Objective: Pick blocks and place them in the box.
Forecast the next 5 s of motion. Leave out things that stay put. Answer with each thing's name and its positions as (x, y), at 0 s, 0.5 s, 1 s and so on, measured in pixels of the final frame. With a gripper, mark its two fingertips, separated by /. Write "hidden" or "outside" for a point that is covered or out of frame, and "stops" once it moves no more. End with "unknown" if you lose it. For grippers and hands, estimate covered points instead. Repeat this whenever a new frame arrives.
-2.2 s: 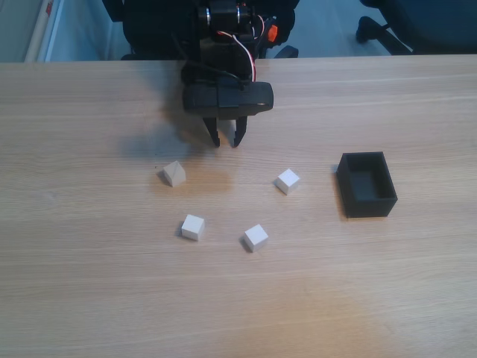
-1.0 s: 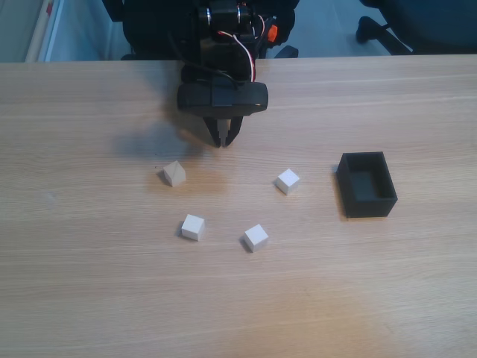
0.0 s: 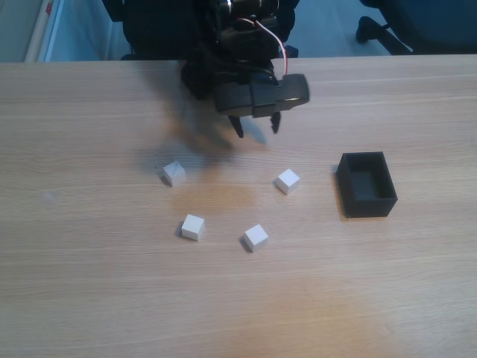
white cube block: (288, 181) (288, 181) (288, 181) (288, 182) (279, 183) (326, 170) (365, 165) (366, 173) stops
gripper: (247, 140)/(272, 137) (269, 162)/(299, 152) (275, 177)/(305, 167) (275, 191)/(298, 184) (273, 191)/(281, 189) (322, 174)/(330, 171) (367, 173)/(375, 168) (354, 168)/(373, 159) (247, 181)/(263, 179) (247, 213)/(278, 209) (242, 232)/(274, 228)

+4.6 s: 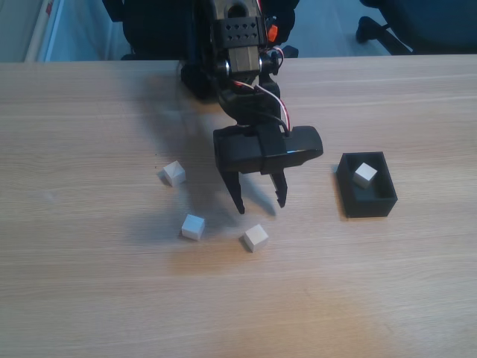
white cube block: (256, 238) (256, 238) (255, 237) (254, 235) (286, 209) (359, 160) (370, 179) (367, 192) stops
gripper: (248, 216)/(279, 212) (240, 236)/(272, 232) (247, 247)/(276, 243) (246, 249)/(260, 247) (271, 220)/(280, 218) (359, 163)/(366, 158) (372, 174)/(389, 164) (289, 184)/(289, 184) (205, 193)/(223, 194) (186, 217)/(215, 221) (177, 231)/(205, 235)

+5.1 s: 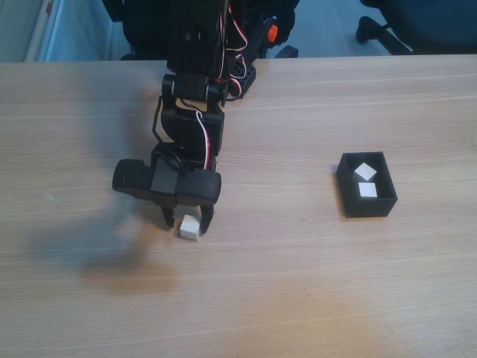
white cube block: (191, 227) (198, 213) (338, 150) (359, 169) stops
gripper: (176, 232)/(200, 236) (191, 220)/(200, 221) (330, 161)/(338, 157) (366, 163)/(376, 157) (343, 173)/(346, 172) (219, 175)/(219, 175) (168, 154)/(188, 162) (171, 162)/(196, 171) (166, 168)/(189, 178) (166, 175)/(183, 183) (167, 179)/(177, 183)

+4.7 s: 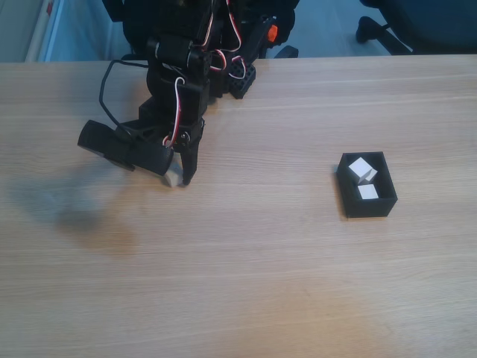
white cube block: (174, 175) (174, 174) (175, 173) (236, 159) (326, 142) (365, 151) (376, 167) (361, 182) stops
gripper: (165, 179)/(183, 186) (166, 179)/(175, 183) (168, 175)/(175, 178) (205, 173)/(214, 174) (324, 144)/(333, 141) (362, 158)/(370, 154) (379, 172)/(388, 167) (372, 176)/(381, 171) (285, 153)/(285, 153) (255, 162)/(255, 162) (227, 148)/(227, 148)

